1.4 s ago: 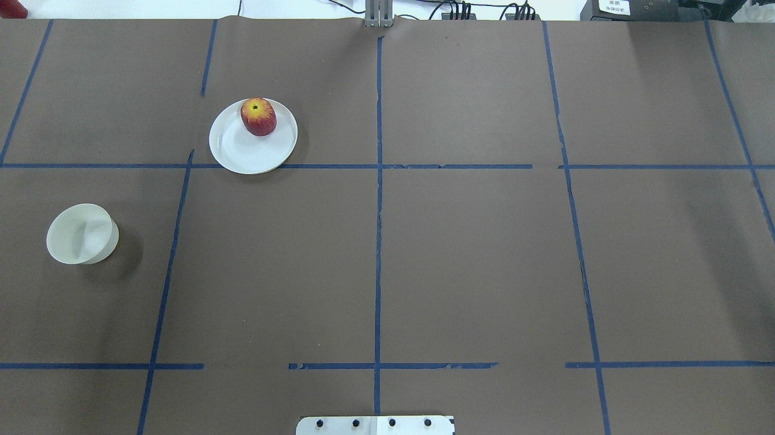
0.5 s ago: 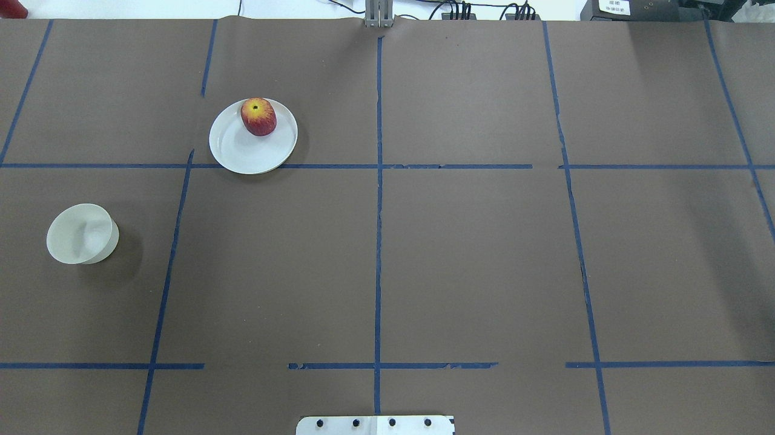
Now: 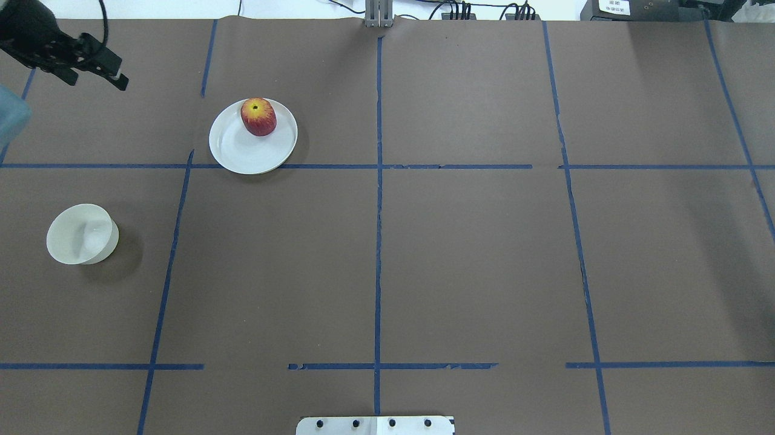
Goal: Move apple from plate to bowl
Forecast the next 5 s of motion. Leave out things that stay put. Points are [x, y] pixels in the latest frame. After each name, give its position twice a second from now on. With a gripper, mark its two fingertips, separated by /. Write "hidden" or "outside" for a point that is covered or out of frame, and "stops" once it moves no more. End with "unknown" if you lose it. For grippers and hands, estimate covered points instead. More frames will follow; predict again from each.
red-yellow apple: [258, 116] [258, 116] [258, 116] [258, 116] [258, 116] [259, 117] [248, 106] [208, 92] [84, 166] [52, 193] [56, 205]
robot's left gripper: [83, 81]/[129, 86] [183, 79]/[228, 80] [226, 88]/[269, 87] [236, 99]/[277, 100] [237, 111]/[278, 112] [240, 122]/[280, 123] [232, 106]/[263, 105] [157, 110]/[193, 113] [55, 177]/[93, 181] [36, 204]/[70, 206] [54, 219]/[87, 220]

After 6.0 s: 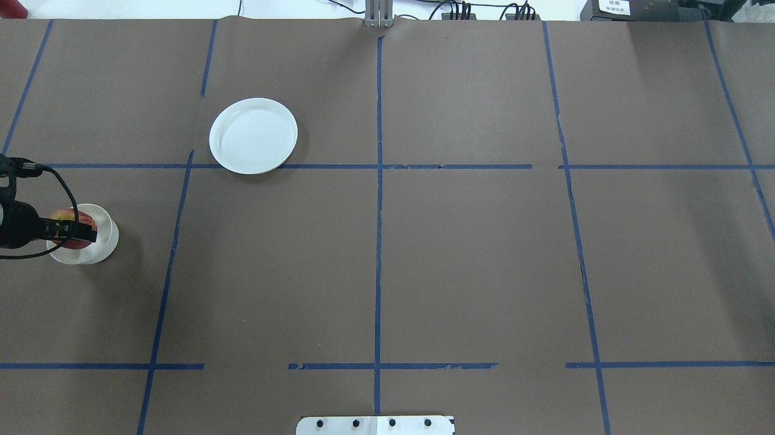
red-yellow apple: [75, 228] [79, 235] [82, 241] stops
robot's left gripper: [60, 235]/[94, 236] [53, 233]/[97, 234] [50, 199]/[97, 204] [2, 121]/[53, 136] outside outside outside outside outside stops

